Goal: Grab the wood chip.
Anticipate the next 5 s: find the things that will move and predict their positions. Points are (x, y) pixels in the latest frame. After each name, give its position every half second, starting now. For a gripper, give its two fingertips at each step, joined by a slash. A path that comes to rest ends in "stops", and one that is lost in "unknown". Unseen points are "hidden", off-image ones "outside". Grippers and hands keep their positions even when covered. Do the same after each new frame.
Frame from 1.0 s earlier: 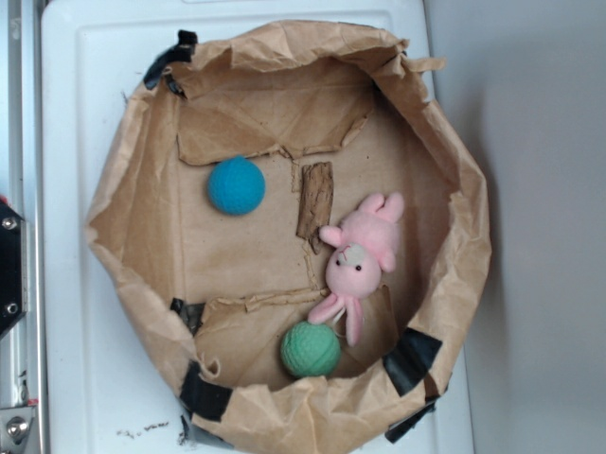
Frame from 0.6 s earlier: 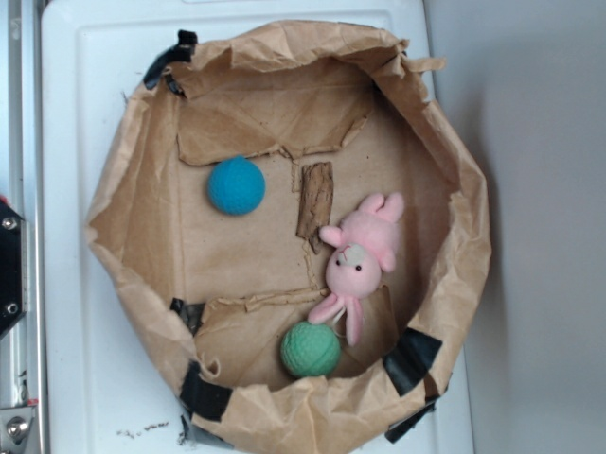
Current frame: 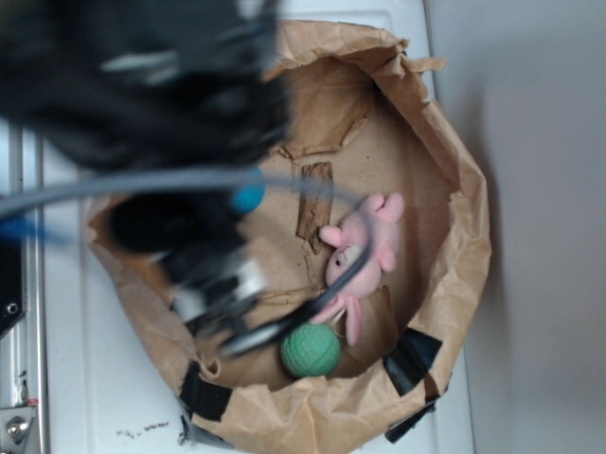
black robot gripper: (118, 194)/(185, 279) (244, 110)/(301, 183) (245, 110)/(302, 183) (307, 122)/(366, 178) (330, 139)/(386, 191) (256, 175)/(318, 230) (218, 194)/(278, 253) (190, 209)/(245, 271) (161, 225)/(214, 289) (163, 241)/(213, 308) (222, 226)/(268, 296)

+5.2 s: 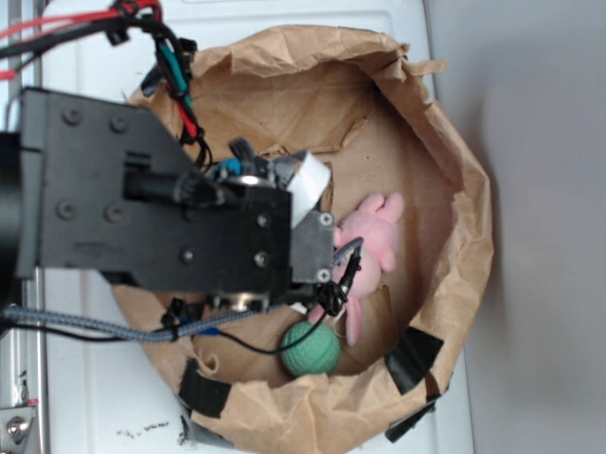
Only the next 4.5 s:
brown wood chip: (315, 204) (315, 204) (315, 204) (315, 204) (315, 204) (315, 204) (315, 204) (315, 206) (312, 210) (308, 231)
pink plush bunny: (360, 257) (360, 257) (360, 257) (360, 257) (360, 257) (360, 257) (360, 257) (361, 253) (365, 237) (349, 254)
green ball: (311, 350) (311, 350) (311, 350) (311, 350) (311, 350) (311, 350) (311, 350) (311, 347) (312, 338) (310, 341)
blue ball: (236, 185) hidden (236, 185) (236, 185) (236, 185) (236, 185) (236, 185) (239, 185) (251, 188) (248, 197)
black robot gripper: (251, 218)/(295, 288) (263, 202)/(314, 267) (319, 172)/(381, 202) (321, 167)/(379, 200) (322, 162)/(378, 197) (319, 162)/(375, 199) (313, 166)/(369, 204) (308, 184)/(358, 214) (324, 197)/(357, 216) (315, 207)/(342, 221)

